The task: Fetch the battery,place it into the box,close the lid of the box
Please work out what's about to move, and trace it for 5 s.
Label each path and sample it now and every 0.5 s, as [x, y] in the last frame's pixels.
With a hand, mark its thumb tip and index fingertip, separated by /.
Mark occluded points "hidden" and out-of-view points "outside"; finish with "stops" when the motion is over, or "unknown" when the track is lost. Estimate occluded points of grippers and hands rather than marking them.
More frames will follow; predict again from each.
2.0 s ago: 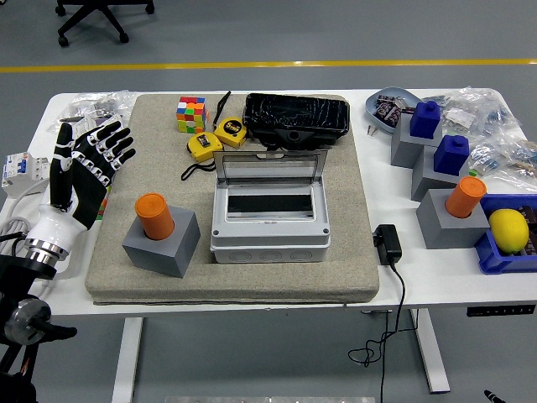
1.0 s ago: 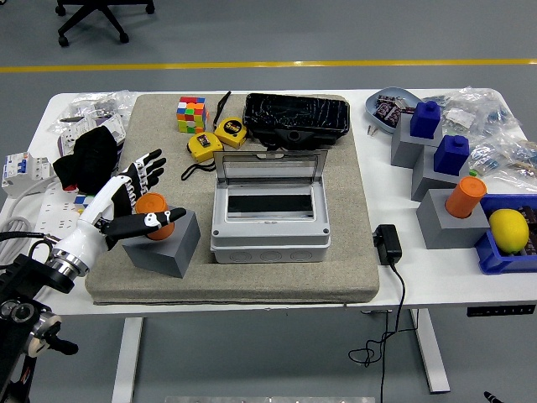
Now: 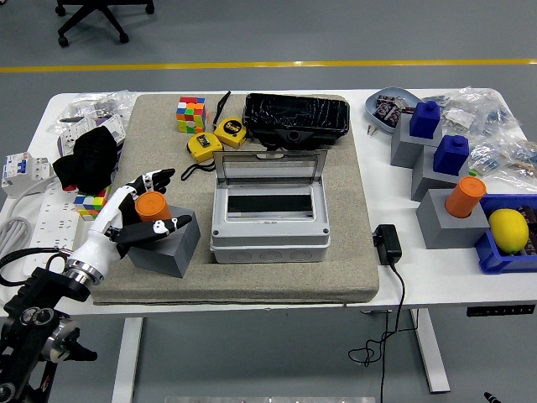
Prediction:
orange cylindrical battery: [155, 214] [152, 213] [153, 214] [152, 216] [149, 215] [143, 212] [140, 197] [172, 185] [233, 199] [257, 203] [268, 200]
left robot hand: [190, 218]/[174, 171] [189, 216]/[173, 175] [190, 214]/[173, 185] [193, 214]/[174, 200] [191, 209]/[167, 206] [186, 200]/[161, 200] [185, 184]/[158, 183] [226, 190]/[197, 172] [283, 220]/[260, 172] [307, 229]/[285, 174] [316, 224]/[296, 170]
human hand on the left: outside outside outside [30, 46]/[25, 53] [108, 65]/[101, 74] [166, 42]/[164, 51] [197, 37]/[192, 44] [202, 38]/[197, 45] [200, 47]/[195, 53] [199, 52]/[194, 58] [199, 54]/[194, 60]
human hand on the right: outside outside [57, 1]/[63, 11] outside [244, 37]/[249, 29] [260, 45]/[266, 60] [259, 110]/[261, 133] [264, 141]/[260, 166] [264, 146]/[259, 170] stops

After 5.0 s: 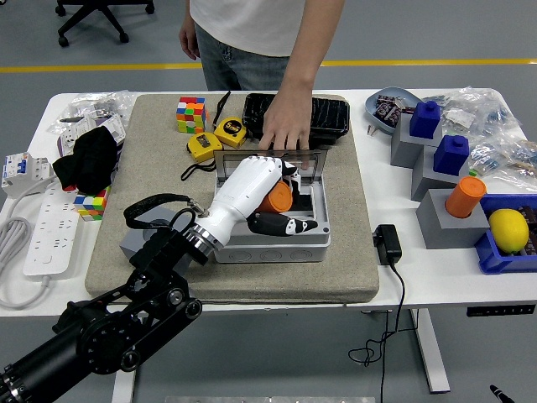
orange cylindrical battery: [268, 200] [266, 196] [265, 194] [266, 196] [268, 194] [266, 195] [269, 200] [274, 210] [276, 217] stops
left robot hand: [316, 224]/[296, 170] [314, 218]/[294, 169] [315, 214]/[294, 166] [318, 217]/[294, 167] [320, 214]/[296, 165] [319, 215]/[294, 167] [319, 215]/[295, 166] [322, 216]/[297, 163] [331, 211]/[304, 154] [344, 193]/[315, 130] [335, 170]/[302, 101]
right robot hand: [481, 401]/[492, 386] [481, 401]/[491, 386] [481, 401]/[490, 386] [482, 401]/[490, 373] [485, 401]/[492, 373] stops

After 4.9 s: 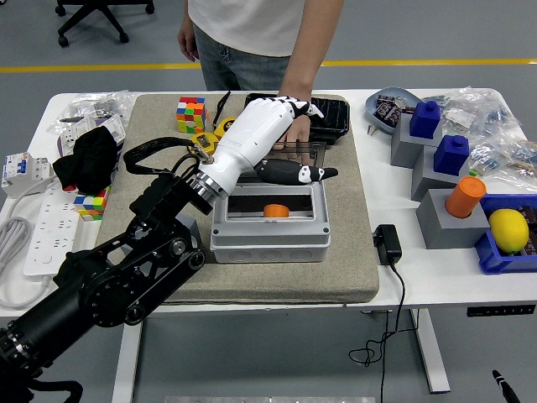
transparent box lid: [270, 162] [270, 162] [270, 162] [270, 162] [270, 171] [270, 180] [270, 190] [270, 199] stops
left robot hand: [336, 172]/[309, 106] [331, 162]/[275, 81] [315, 164]/[256, 92] [318, 172]/[256, 103] [322, 173]/[272, 149] [326, 188]/[277, 176] [327, 206]/[277, 193] [329, 221]/[276, 207] [323, 186]/[268, 178] [256, 105]/[233, 99] [122, 49]/[154, 30]
human hand on the left: [198, 55]/[193, 61] [198, 55]/[193, 61] [198, 55]/[193, 61] [198, 55]/[193, 61] [198, 55]/[193, 61] [198, 55]/[193, 61] [198, 55]/[193, 61] [198, 55]/[193, 61] [199, 37]/[195, 42] outside outside
human hand on the right: [266, 146]/[260, 168] [266, 146]/[260, 168] [266, 146]/[260, 168] [266, 146]/[260, 168] [265, 145]/[260, 167] [264, 145]/[260, 166] [264, 143]/[259, 164] [263, 143]/[260, 164] [265, 145]/[259, 168] [109, 93]/[118, 106] outside

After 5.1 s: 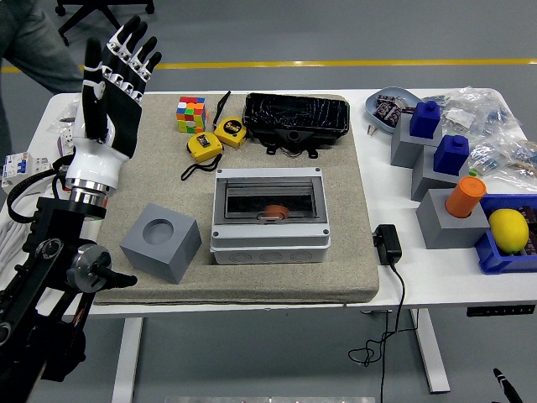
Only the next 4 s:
left robot hand: [93, 39]/[137, 18] [16, 87]/[75, 48] [0, 97]/[76, 67] [4, 88]/[82, 72] [13, 83]/[81, 75] [0, 93]/[73, 77] [3, 89]/[80, 88] [7, 90]/[82, 77] [9, 90]/[83, 78]

